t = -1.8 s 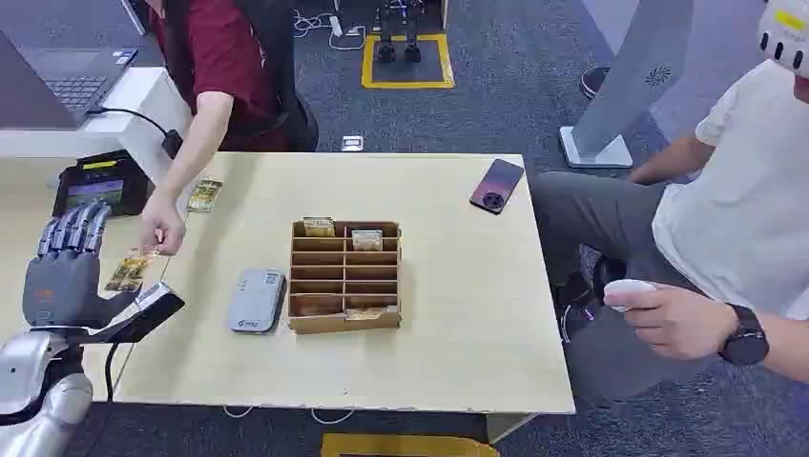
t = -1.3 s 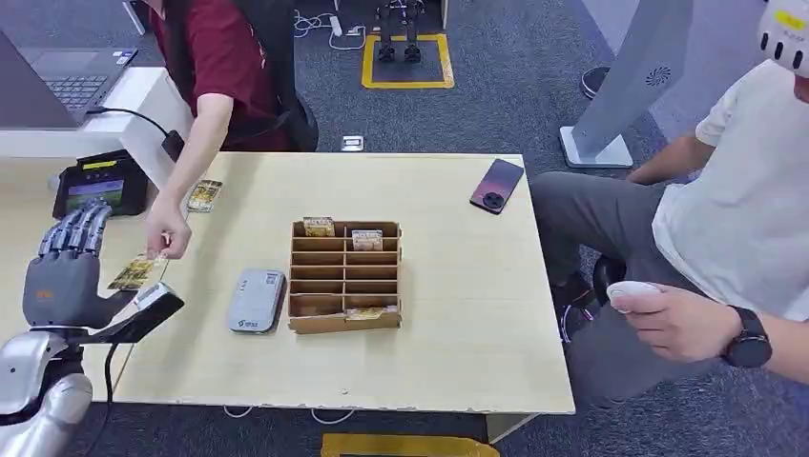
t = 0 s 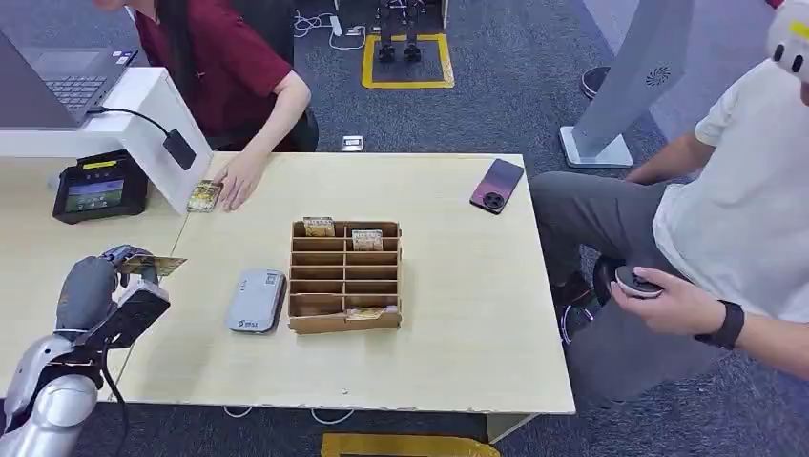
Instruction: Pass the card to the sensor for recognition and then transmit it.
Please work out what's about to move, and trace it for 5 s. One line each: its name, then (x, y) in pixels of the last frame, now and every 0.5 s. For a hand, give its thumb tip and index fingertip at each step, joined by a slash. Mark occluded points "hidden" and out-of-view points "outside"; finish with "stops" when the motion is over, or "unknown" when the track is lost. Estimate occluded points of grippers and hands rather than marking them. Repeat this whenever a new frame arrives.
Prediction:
yellow printed card: (152, 265) (184, 280) (217, 295) (244, 307) (238, 298) (239, 288) (242, 293) (245, 297) (246, 298) (254, 301) (261, 302)
robot hand: (149, 268)/(145, 254) (183, 284)/(176, 271) (217, 300)/(207, 289) (245, 312)/(233, 303) (239, 303)/(227, 294) (241, 292)/(230, 285) (244, 295)/(232, 287) (245, 298)/(234, 289) (246, 299)/(235, 290) (252, 301)/(241, 292) (258, 302)/(248, 292)
left hand of person in red: outside outside outside outside outside outside outside (138, 36)/(125, 32) (138, 31)/(125, 26) (137, 18)/(123, 10) (135, 20)/(120, 15)
operator's hand with wristwatch: (635, 270)/(612, 287) (615, 265)/(594, 281) (595, 260)/(577, 276) (582, 258)/(566, 274) (569, 256)/(552, 273) (568, 260)/(552, 276) (566, 263)/(552, 279) (565, 265)/(551, 282) (563, 267)/(551, 285) (560, 270)/(552, 290) (558, 272)/(552, 292)

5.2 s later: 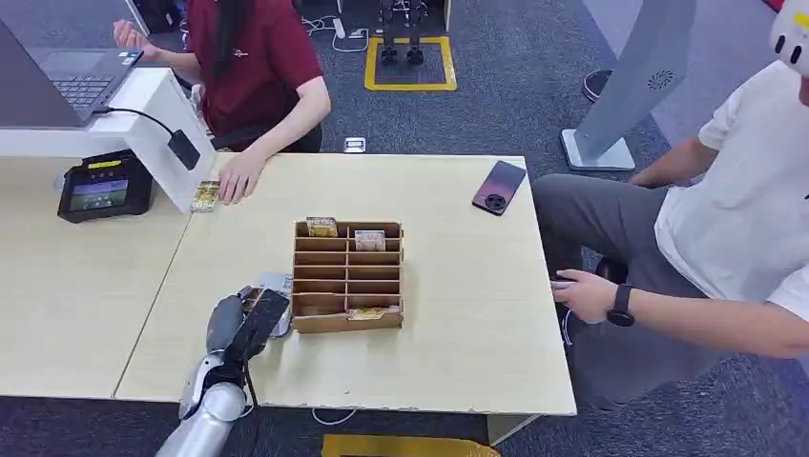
yellow printed card: (263, 302) (264, 302) (265, 302) (269, 300) (269, 300) (238, 267) (206, 233) (178, 206) (157, 189) (144, 172) (159, 183)
gold printed card: (320, 300) (321, 300) (321, 300) (325, 300) (325, 300) (333, 299) (341, 299) stops
cardboard card organizer: (348, 275) (349, 275) (349, 275) (351, 276) (351, 276) (359, 275) (366, 274) stops
grey card reader: (268, 306) (269, 306) (271, 306) (273, 306) (273, 306) (283, 306) (293, 307) stops
robot hand: (260, 302)/(250, 292) (262, 302)/(252, 290) (263, 300)/(253, 290) (267, 299)/(258, 289) (267, 299)/(258, 289) (235, 269)/(222, 259) (204, 239)/(187, 228) (176, 214)/(157, 203) (156, 197)/(137, 188) (138, 178)/(119, 164) (147, 191)/(135, 175)
right hand of person in red: (219, 178)/(220, 199) (220, 191)/(221, 202) (217, 199)/(212, 213) (220, 196)/(214, 210) (220, 194)/(212, 208) (217, 188)/(208, 202) (213, 182)/(204, 195) (204, 175)/(199, 190) (186, 167)/(195, 189) (169, 158)/(166, 169) (183, 170)/(178, 179)
operator's hand with wristwatch: (557, 273)/(552, 292) (556, 276)/(552, 294) (555, 280)/(554, 297) (555, 283)/(554, 297) (562, 263)/(552, 283) (580, 245)/(562, 264) (598, 228)/(571, 245) (593, 216)/(561, 233) (554, 214)/(521, 231) (542, 216)/(511, 232) (596, 231)/(560, 242)

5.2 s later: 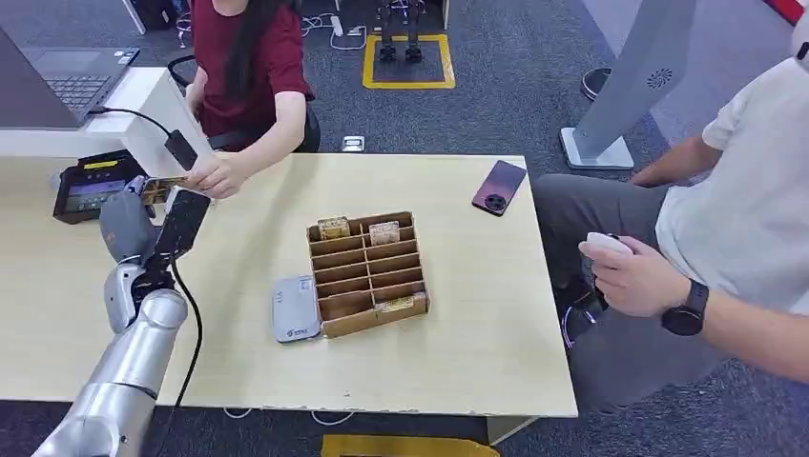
yellow printed card: (164, 188) (195, 189) (204, 190) stops
robot hand: (150, 196)/(142, 179) (179, 223)/(167, 181) (202, 271)/(192, 197) (287, 328)/(286, 249) (329, 366)/(355, 300) (336, 350)/(363, 282) (340, 349)/(363, 280) (335, 340)/(347, 269) (323, 325)/(318, 252) (317, 318)/(308, 243) (317, 313)/(305, 237)
right hand of person in red: (188, 174)/(183, 183) (202, 176)/(197, 185) (197, 161)/(194, 173) (194, 120)/(193, 127) (185, 25)/(180, 4) (198, 21)/(191, 1) (224, 16)/(219, 1) (226, 19)/(220, 5) (223, 21)/(216, 9) (223, 21)/(214, 9) (229, 22)/(224, 8)
operator's hand with wristwatch: (618, 237)/(580, 246) (639, 229)/(606, 238) (687, 198)/(690, 219) (681, 203)/(684, 219) (648, 210)/(633, 215) (636, 216)/(616, 225) (621, 218)/(596, 230) (611, 227)/(580, 242) (613, 219)/(585, 235) (630, 202)/(605, 215) (639, 193)/(616, 204)

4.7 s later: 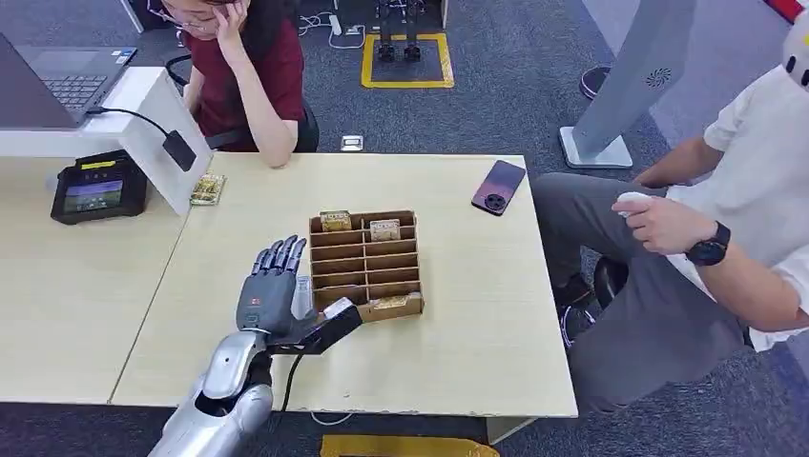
robot hand: (315, 316)/(303, 240) (318, 311)/(307, 236) (342, 319)/(340, 239) (363, 329)/(366, 249) (366, 333)/(369, 255) (364, 337)/(369, 261) (356, 336)/(355, 261) (338, 323)/(332, 249) (338, 318)/(336, 254) (339, 313)/(339, 260) (335, 298)/(336, 283)
right hand of person in red: (222, 21)/(214, 9) (234, 23)/(231, 7) (239, 27)/(247, 6) stops
operator's hand with wristwatch: (637, 196)/(613, 207) (640, 191)/(617, 202) (628, 197)/(605, 206) (614, 207)/(591, 218) (610, 213)/(585, 224) (607, 213)/(580, 227) (607, 217)/(579, 232) (609, 216)/(582, 231) (612, 217)/(585, 232) stops

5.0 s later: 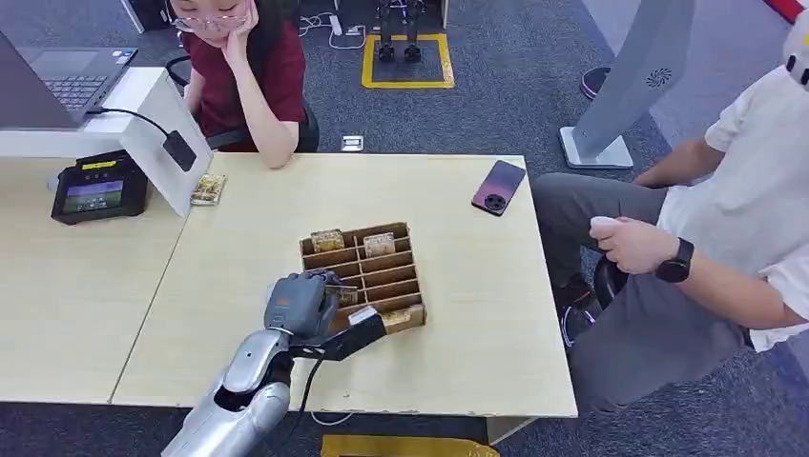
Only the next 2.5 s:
gold printed card: (336, 294) (336, 294) (305, 238) (258, 174) (167, 111) (182, 141)
robot hand: (335, 298)/(336, 283) (335, 298)/(336, 283) (295, 238)/(298, 224) (241, 170)/(245, 157) (148, 109)/(154, 95) (180, 145)/(177, 130)
right hand of person in red: (241, 25)/(250, 4) (241, 25)/(250, 4) (230, 30)/(235, 17) (214, 100)/(211, 93) (205, 124)/(198, 131) (202, 134)/(193, 144)
operator's hand with wristwatch: (616, 218)/(590, 234) (715, 140)/(693, 150) (671, 165)/(641, 179) (575, 198)/(544, 221) (570, 210)/(540, 231) (568, 215)/(540, 237)

